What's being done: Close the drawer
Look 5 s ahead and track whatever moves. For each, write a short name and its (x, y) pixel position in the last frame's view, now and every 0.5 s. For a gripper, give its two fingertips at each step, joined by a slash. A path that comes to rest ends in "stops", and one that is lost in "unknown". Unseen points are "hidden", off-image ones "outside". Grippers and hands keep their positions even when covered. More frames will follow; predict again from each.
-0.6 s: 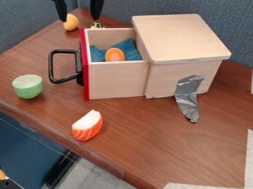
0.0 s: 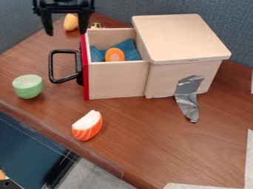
wooden drawer with red front and black handle: (111, 63) (111, 63) (111, 63) (111, 63) (111, 63) (111, 63) (111, 63) (111, 63) (112, 63) (117, 63) (123, 63)
orange toy carrot slice: (115, 56) (115, 56) (115, 56) (115, 56) (115, 56) (115, 56) (115, 56) (115, 56) (116, 56) (121, 56) (127, 56)
blue cloth: (116, 54) (116, 54) (116, 54) (116, 54) (116, 54) (116, 54) (116, 54) (117, 54) (118, 54) (123, 54) (128, 54)
black robot gripper: (50, 35)/(83, 34) (44, 36)/(69, 38) (38, 36)/(55, 43) (32, 37)/(41, 47) (27, 41)/(33, 53) (23, 48)/(29, 60) (24, 57)/(33, 71) (28, 58)/(38, 72) (32, 58)/(43, 71) (38, 62)/(49, 75) (43, 66)/(54, 79)

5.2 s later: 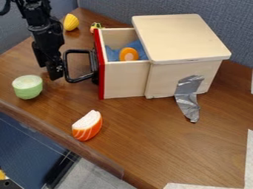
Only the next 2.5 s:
wooden drawer with red front and black handle: (125, 63) (135, 62) (147, 62) (159, 61) (165, 61) (169, 61)
orange toy carrot slice: (129, 56) (138, 56) (144, 56) hidden hidden hidden
blue cloth: (131, 54) (140, 54) (146, 54) hidden hidden hidden
black robot gripper: (45, 66)/(57, 79) (55, 67)/(67, 80) (67, 67)/(79, 80) (79, 66)/(92, 79) (84, 67)/(97, 79) (89, 68)/(102, 80)

